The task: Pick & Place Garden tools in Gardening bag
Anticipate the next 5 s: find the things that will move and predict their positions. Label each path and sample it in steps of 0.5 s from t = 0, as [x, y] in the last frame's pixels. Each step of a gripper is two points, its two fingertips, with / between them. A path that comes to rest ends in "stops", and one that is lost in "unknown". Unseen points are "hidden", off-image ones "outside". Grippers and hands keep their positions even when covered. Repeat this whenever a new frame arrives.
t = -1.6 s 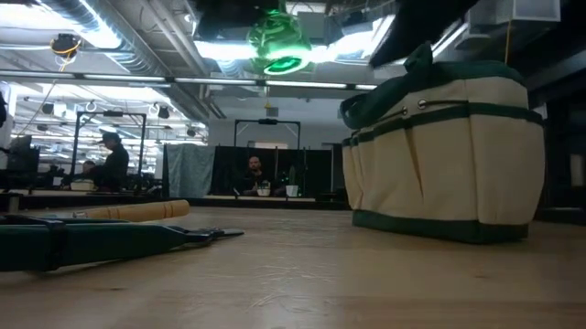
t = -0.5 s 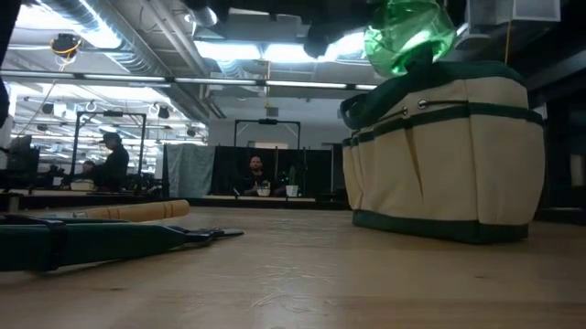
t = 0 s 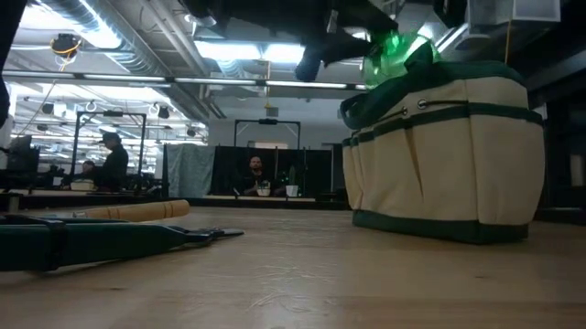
green translucent spray bottle: [401, 66] [402, 88] [403, 101] hidden hidden hidden hidden hidden hidden hidden hidden
robot's left gripper: [385, 44]/[394, 24] [384, 59]/[396, 36] [378, 73]/[395, 42] [368, 53]/[376, 15] [288, 35]/[294, 17] [265, 37]/[272, 22] [262, 42]/[272, 27] [262, 43]/[272, 28] [266, 45]/[275, 27] [232, 66]/[238, 45] [205, 95]/[202, 79]
robot's right gripper: outside outside outside outside outside outside outside outside outside outside [509, 20]/[509, 20]

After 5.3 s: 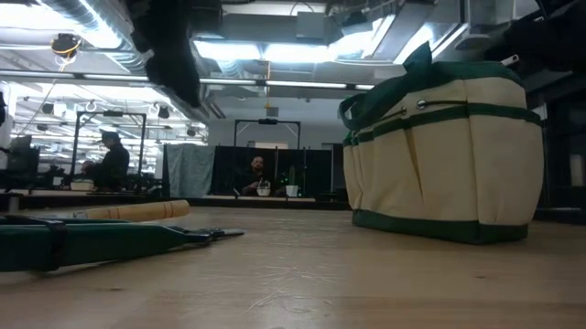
wooden-handled trowel: [99, 214] [99, 214] [99, 214] [105, 214] [112, 212] [142, 200] [182, 173] [236, 135] [284, 65] [296, 9] hidden
robot's left gripper: [196, 105]/[194, 85] [152, 136]/[139, 116] [85, 201]/[67, 196] [106, 216]/[92, 218] [102, 233]/[97, 235] [146, 205]/[144, 206] [189, 175]/[189, 175] [233, 147]/[234, 147] [289, 69]/[292, 66] [295, 17]/[298, 13] outside

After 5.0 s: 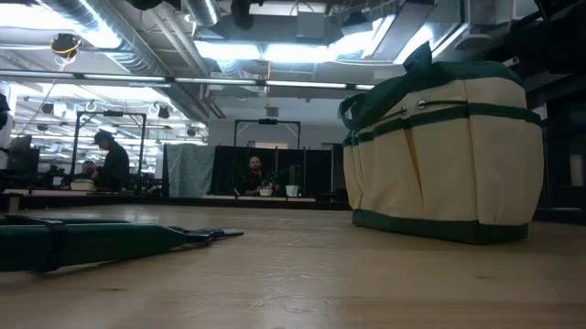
wooden-handled trowel: hidden hidden hidden hidden hidden hidden hidden [404, 42] [403, 62] hidden hidden
robot's left gripper: outside outside outside outside outside [419, 16]/[421, 11] [420, 14]/[423, 9] [415, 25]/[418, 19] [401, 54]/[406, 47] [402, 53]/[408, 45] [394, 32]/[401, 20]

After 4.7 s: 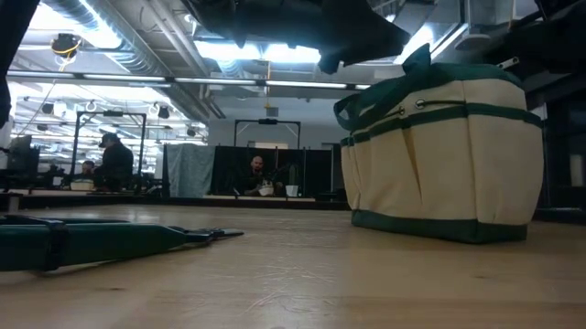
robot's left gripper: [401, 49]/[407, 40] [389, 25]/[395, 12] [358, 25]/[362, 10] [329, 54]/[327, 35] [239, 95]/[224, 77] [225, 107]/[204, 95] [264, 142]/[251, 137] [286, 139]/[285, 129] [295, 120]/[303, 109] [276, 117]/[286, 102] [128, 126]/[124, 105]

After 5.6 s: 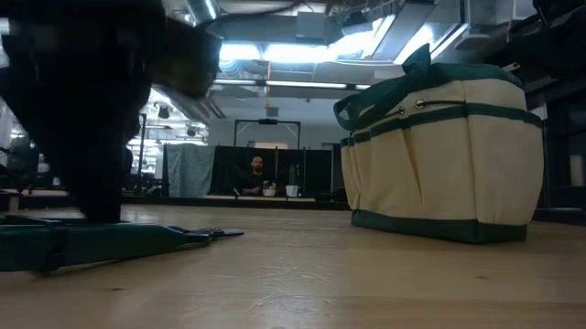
green pruning shears: [103, 242] [103, 242] [125, 224] [147, 206] [201, 161] [249, 87] hidden hidden hidden hidden hidden
robot's left gripper: [111, 220]/[110, 220] [105, 257]/[104, 264] [106, 260]/[106, 261] [147, 223]/[147, 223] [205, 181]/[207, 180] [254, 100]/[256, 99] [283, 31]/[285, 29] outside outside outside outside

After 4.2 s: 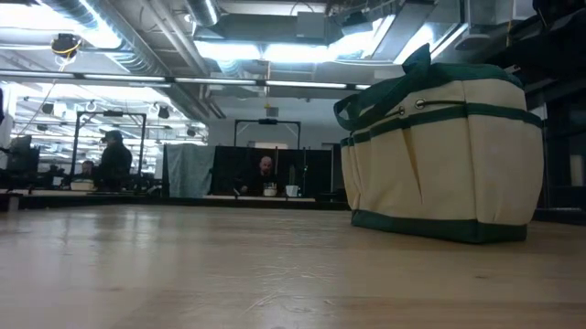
green pruning shears: hidden hidden hidden [409, 20] [426, 39] [418, 48] hidden hidden hidden hidden hidden
robot's left gripper: outside outside outside outside/[422, 1] [426, 33]/[428, 34] [408, 48]/[413, 45] [403, 50]/[416, 42] [401, 41]/[422, 25] outside outside outside

